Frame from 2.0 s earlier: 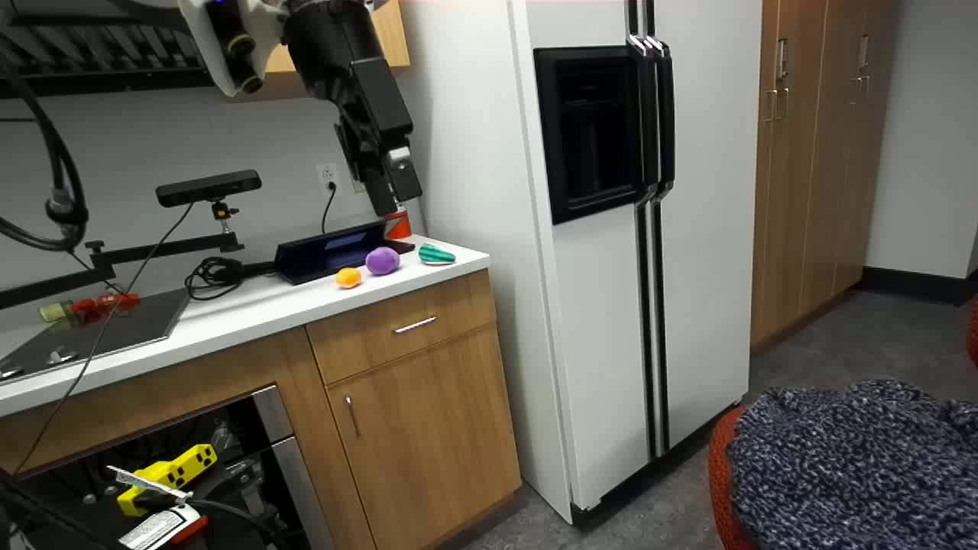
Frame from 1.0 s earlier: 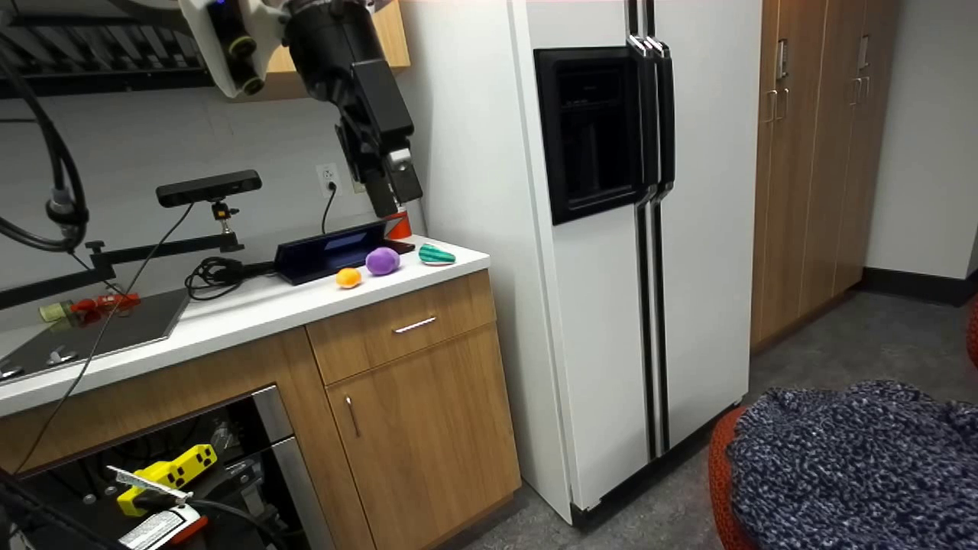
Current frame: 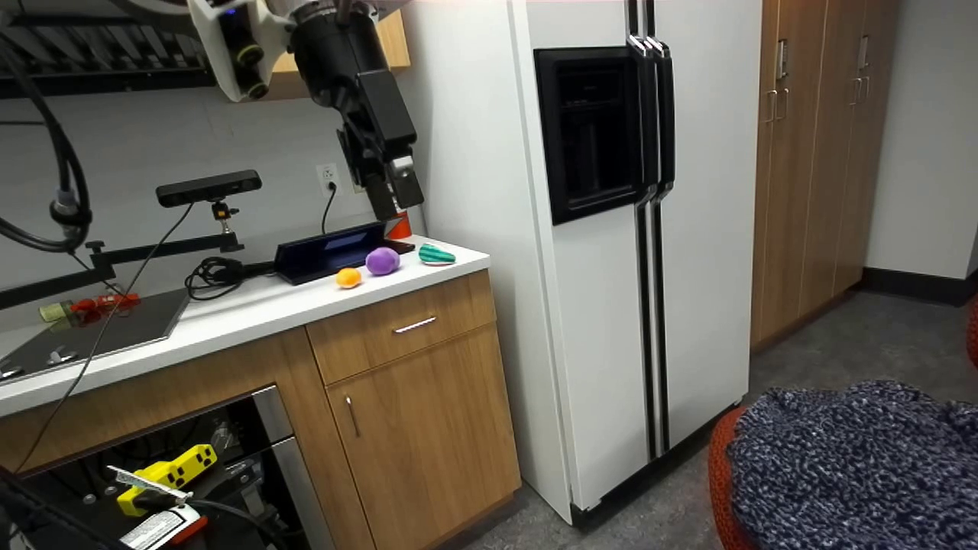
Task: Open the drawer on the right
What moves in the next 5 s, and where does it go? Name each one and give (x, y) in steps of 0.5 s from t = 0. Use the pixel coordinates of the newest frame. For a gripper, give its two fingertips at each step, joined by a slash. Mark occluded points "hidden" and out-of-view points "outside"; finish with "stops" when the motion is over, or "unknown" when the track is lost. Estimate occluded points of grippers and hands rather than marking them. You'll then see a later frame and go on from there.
gripper: (411, 207)/(389, 220) (422, 206)/(395, 211) (419, 195)/(388, 197) (411, 191)/(379, 192) (413, 214)/(381, 213) (424, 268)/(393, 260) (439, 285)/(411, 275) (438, 289)/(410, 277) (426, 314)/(399, 296) (426, 327)/(400, 307) (430, 336)/(406, 316)

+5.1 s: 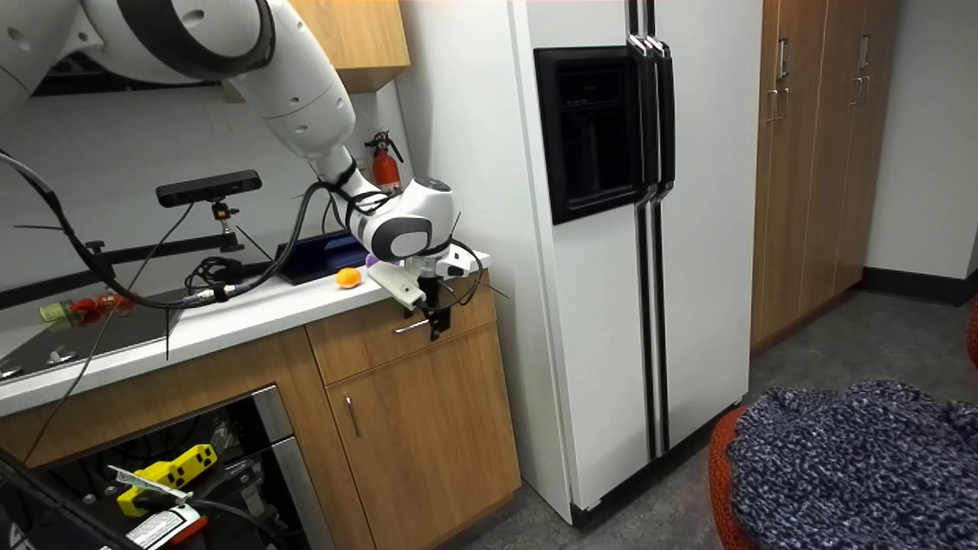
gripper: (431, 337)/(407, 317) (435, 345)/(412, 324) (445, 347)/(420, 329) (451, 349)/(425, 332) (458, 355)/(432, 337) (470, 283)/(445, 263) (453, 228)/(433, 215) (415, 242)/(411, 239) (400, 269)/(399, 269) (402, 292)/(402, 292) (411, 305)/(411, 305)

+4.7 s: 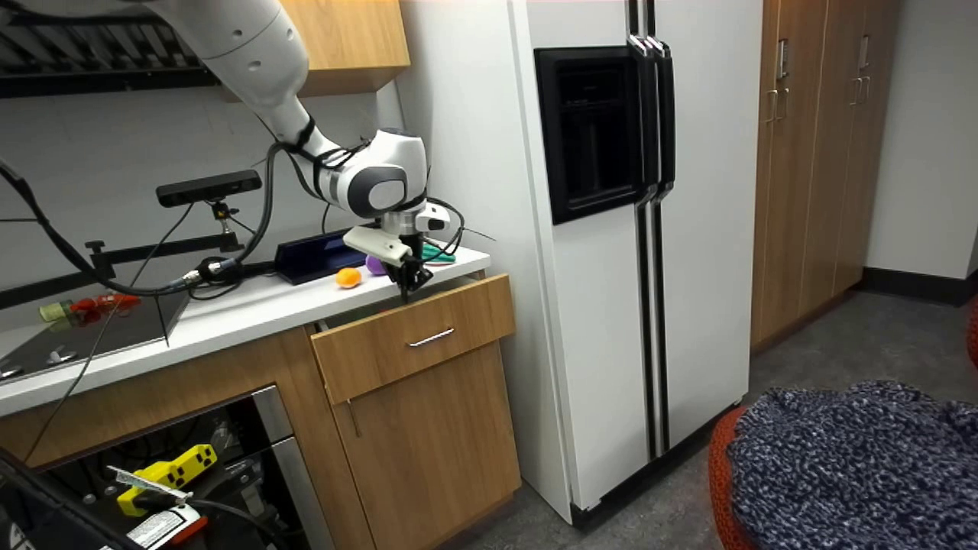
wooden drawer with metal handle: (414, 336) (422, 342) (432, 351) (451, 369) (466, 383) stops
gripper: (406, 300)/(406, 300) (418, 312)/(417, 312) (439, 327)/(439, 327) (457, 343)/(457, 343) (466, 367)/(465, 367) (468, 289)/(467, 289) (451, 227)/(451, 227) (445, 219)/(441, 218) (451, 222)/(427, 221) stops

